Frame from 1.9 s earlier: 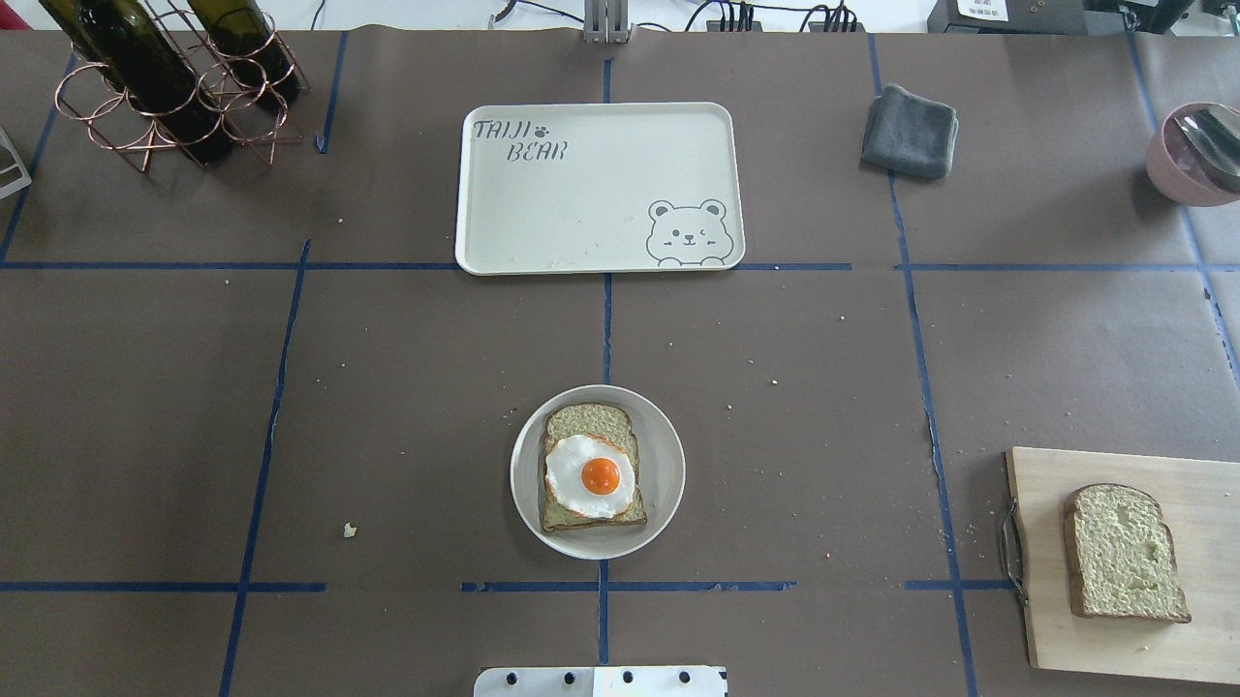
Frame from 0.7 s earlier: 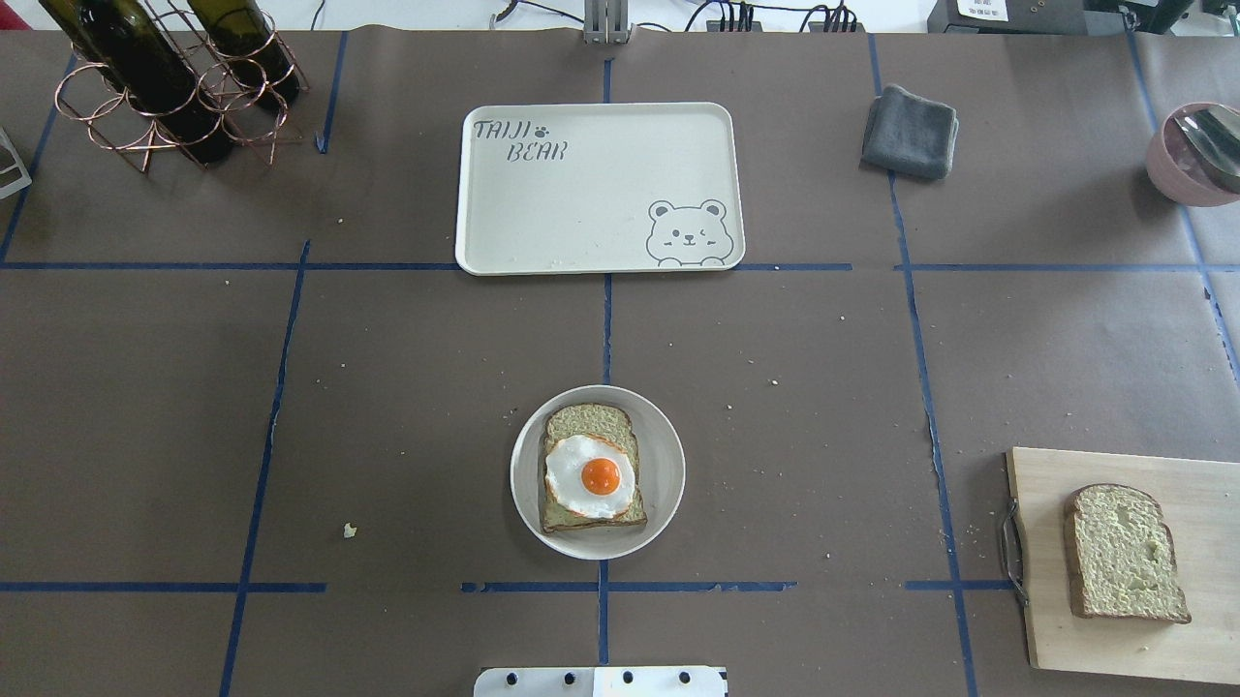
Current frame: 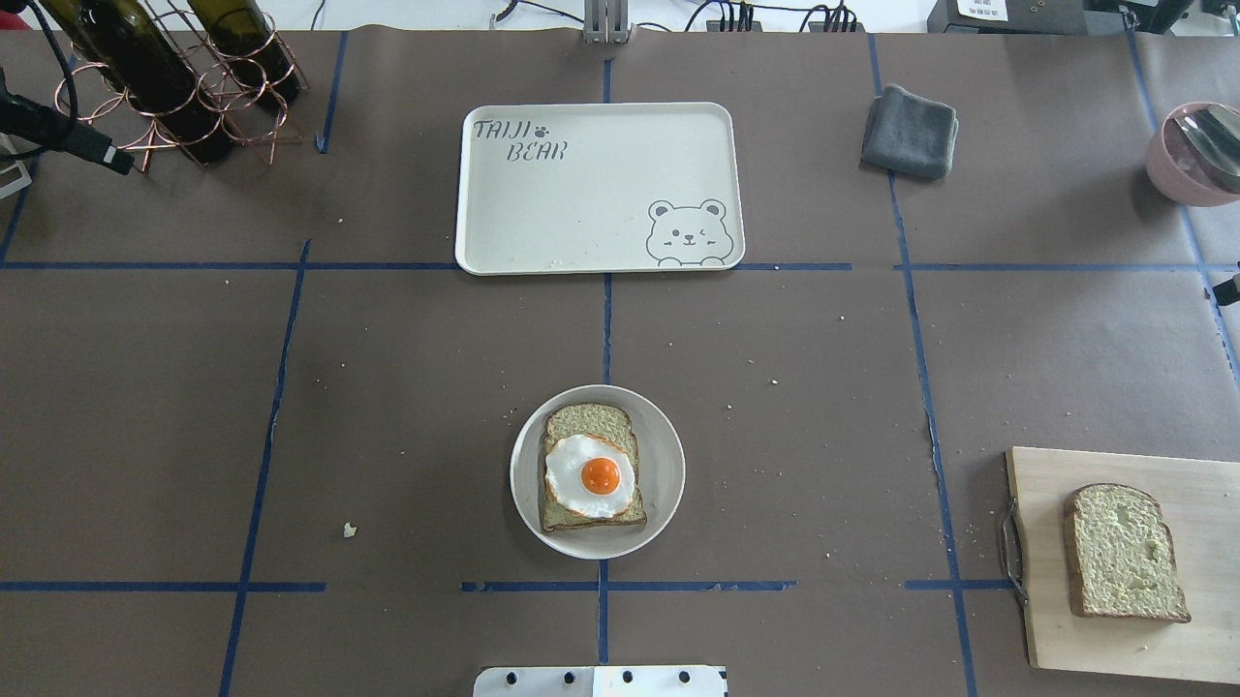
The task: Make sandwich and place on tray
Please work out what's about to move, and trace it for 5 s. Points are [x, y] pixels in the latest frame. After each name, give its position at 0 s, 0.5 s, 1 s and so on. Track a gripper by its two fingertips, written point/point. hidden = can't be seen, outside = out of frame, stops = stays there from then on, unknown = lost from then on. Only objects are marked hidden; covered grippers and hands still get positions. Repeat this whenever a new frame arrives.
plain bread slice: [1124, 554] [1124, 554] [1124, 554] [1124, 554] [1124, 554] [1124, 554] [1125, 554] [1129, 554] [1109, 537] [1067, 499] [961, 417]
robot's left gripper: [67, 145]/[126, 167] [94, 152]/[156, 166] stops
robot's right gripper: [1215, 298]/outside [1170, 389]/[1234, 398] [1133, 486]/[1203, 496] [1125, 538]/[1200, 543] [1135, 552]/[1206, 556] [1152, 559]/[1204, 562] [1144, 559]/[1192, 561] [1154, 559]/[1165, 559] [1143, 552]/[1154, 552] [1107, 501]/[1113, 501] [1003, 415]/[1008, 416]

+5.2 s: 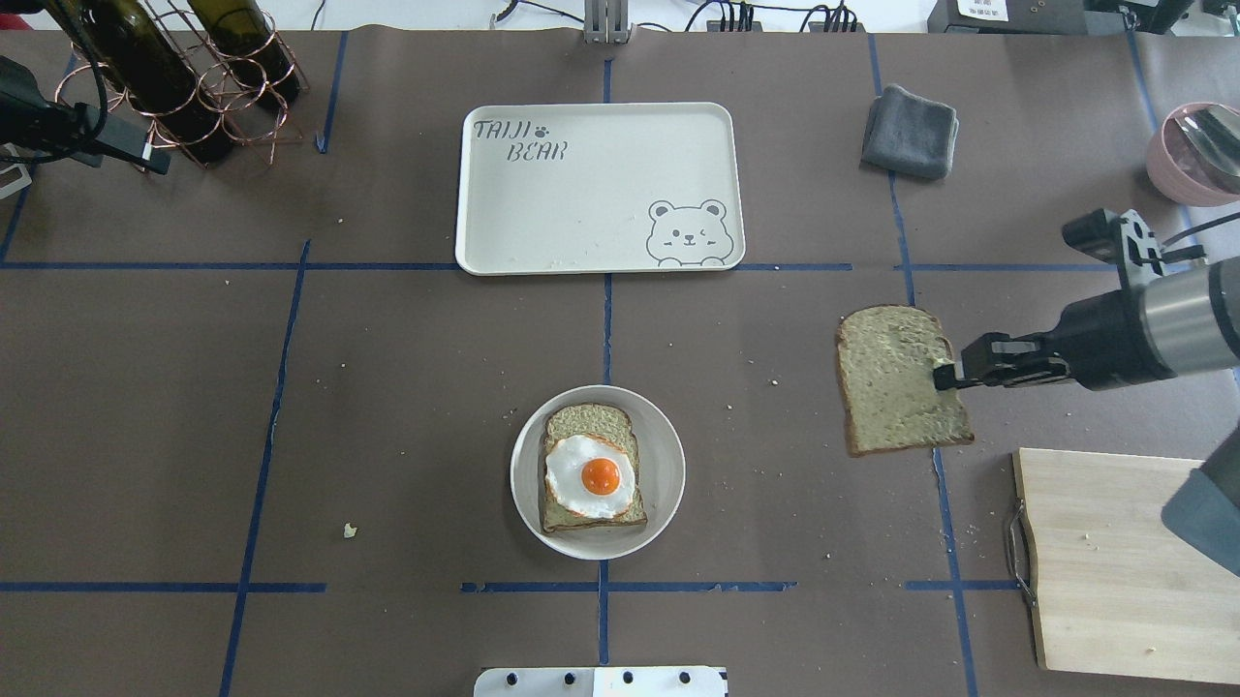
plain bread slice: [899, 379] [698, 398] [605, 452] [595, 468] stops
robot's left gripper: [102, 158]/[164, 166] [102, 159]/[164, 167] [102, 160]/[164, 167] [102, 159]/[164, 167] [103, 159]/[165, 166] [167, 176]/[229, 176] [293, 265]/[359, 258] [392, 360]/[460, 351] [450, 425]/[508, 416] [486, 467]/[526, 460] [504, 474]/[527, 471]
robot's right gripper: [929, 379]/[934, 380] [727, 400]/[732, 400] [638, 457]/[644, 458] [629, 467]/[635, 468] [608, 449]/[650, 454] [647, 397]/[718, 412] [752, 349]/[829, 354] [867, 279]/[947, 274] [952, 244]/[1030, 236] [975, 232]/[1053, 224] [986, 223]/[1065, 217]

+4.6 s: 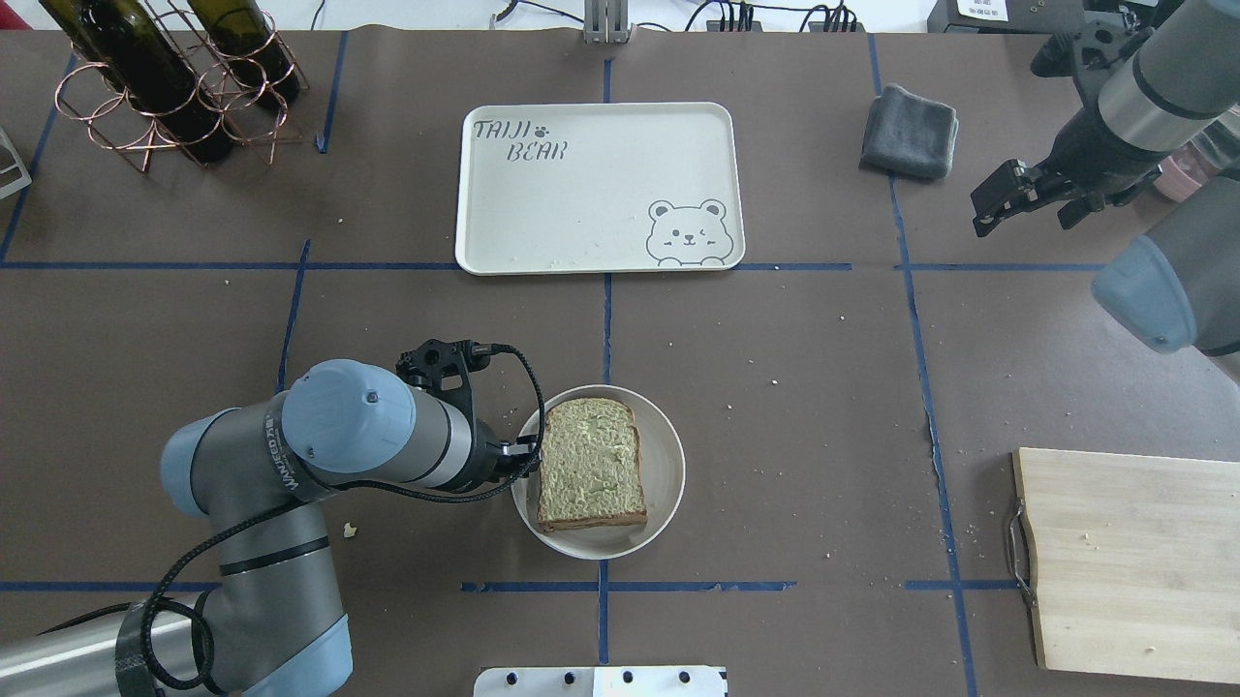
plain bread slice: [589, 465] [589, 465] [595, 429] [603, 390] [610, 308] [606, 192] [599, 145] stops
round white plate: [597, 472] [597, 472] [602, 440] [607, 403] [615, 324] [614, 211] [607, 163] [602, 159] [599, 169] stops
bread slice with fried egg: [591, 469] [591, 469] [597, 437] [603, 402] [611, 326] [610, 215] [604, 167] [600, 163] [597, 172] stops
robot's left gripper: [495, 472]/[526, 467] [507, 474]/[528, 471] [520, 472]/[526, 471] [528, 443]/[531, 443] [526, 344]/[528, 343] [544, 253]/[547, 251] [549, 204]/[551, 202] [531, 210]/[546, 196] [461, 229]/[518, 197] [370, 181]/[434, 170] [206, 135]/[281, 146]
robot's right gripper: [978, 230]/[1056, 222] [989, 221]/[1068, 215] [999, 229]/[1078, 224] [1039, 258]/[1116, 249] [1150, 250]/[1226, 234] outside outside outside outside stops

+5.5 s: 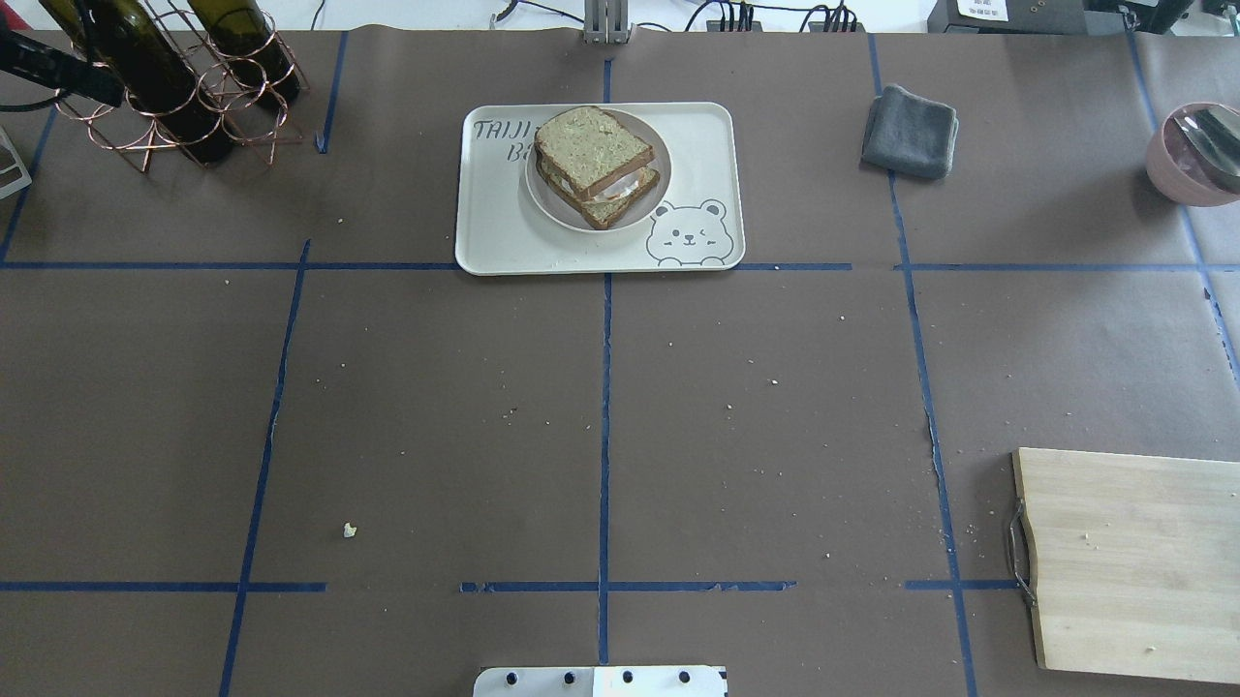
robot's left gripper: [30, 68]/[111, 99] outside/[11, 146] outside outside outside outside outside outside outside outside outside

